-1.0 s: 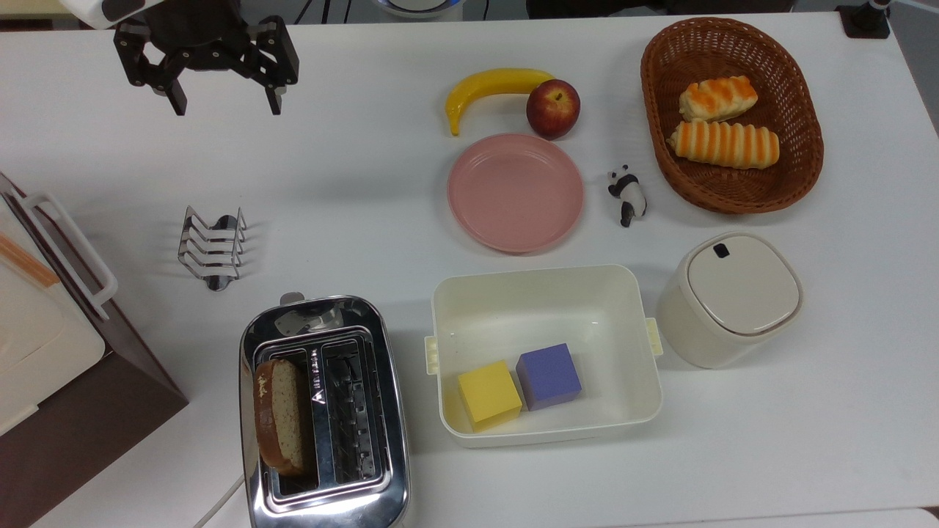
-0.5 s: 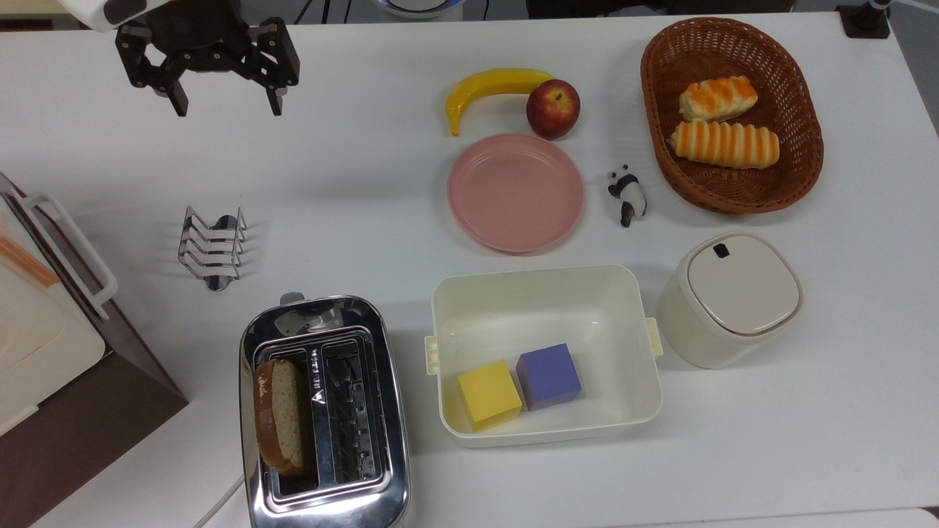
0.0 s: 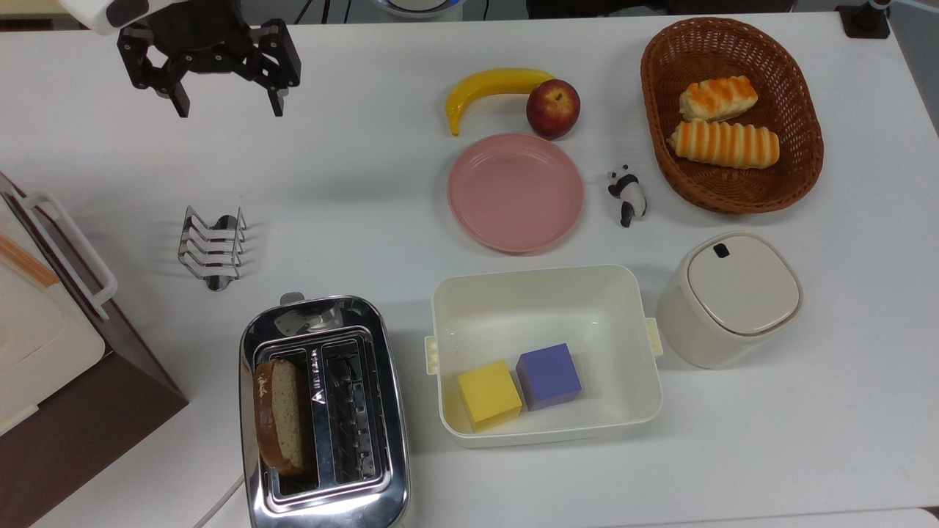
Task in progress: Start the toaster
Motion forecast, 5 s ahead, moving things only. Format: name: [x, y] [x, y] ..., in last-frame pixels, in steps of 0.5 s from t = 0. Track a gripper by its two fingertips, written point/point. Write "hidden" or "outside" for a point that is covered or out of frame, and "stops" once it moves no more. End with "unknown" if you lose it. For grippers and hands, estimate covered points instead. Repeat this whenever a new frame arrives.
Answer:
gripper: [190, 112]/[276, 111] [203, 117]/[271, 116] [239, 122]/[240, 122] [240, 128]/[241, 128] [239, 185]/[240, 185] [256, 242]/[257, 242] [284, 278]/[286, 278] [291, 299]/[293, 299] [292, 311]/[294, 311] [298, 318]/[301, 317] [299, 321]/[302, 321]

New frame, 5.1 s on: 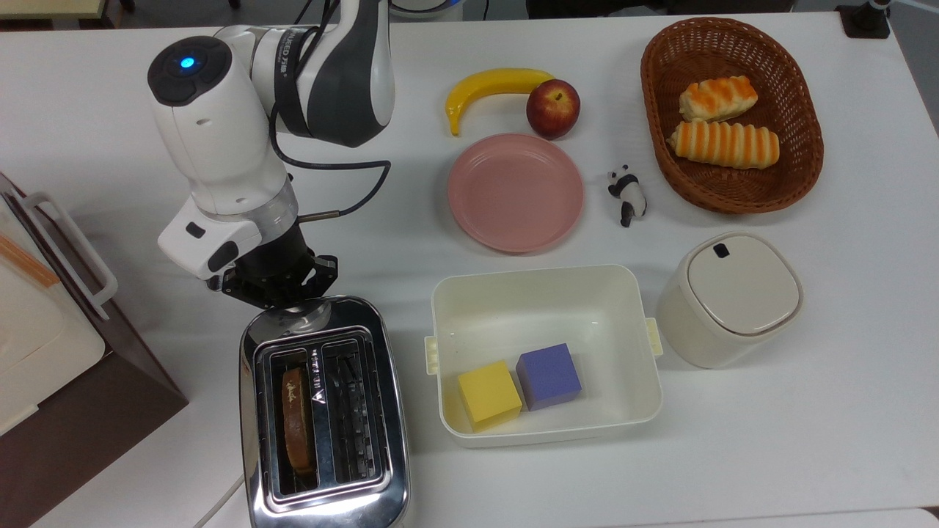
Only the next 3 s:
gripper: [299, 321]/[301, 321] [275, 313]/[283, 312] [258, 281]/[280, 279] [224, 184]/[289, 175] [202, 126]/[288, 116] [196, 104]/[281, 98] [193, 103]/[278, 98]

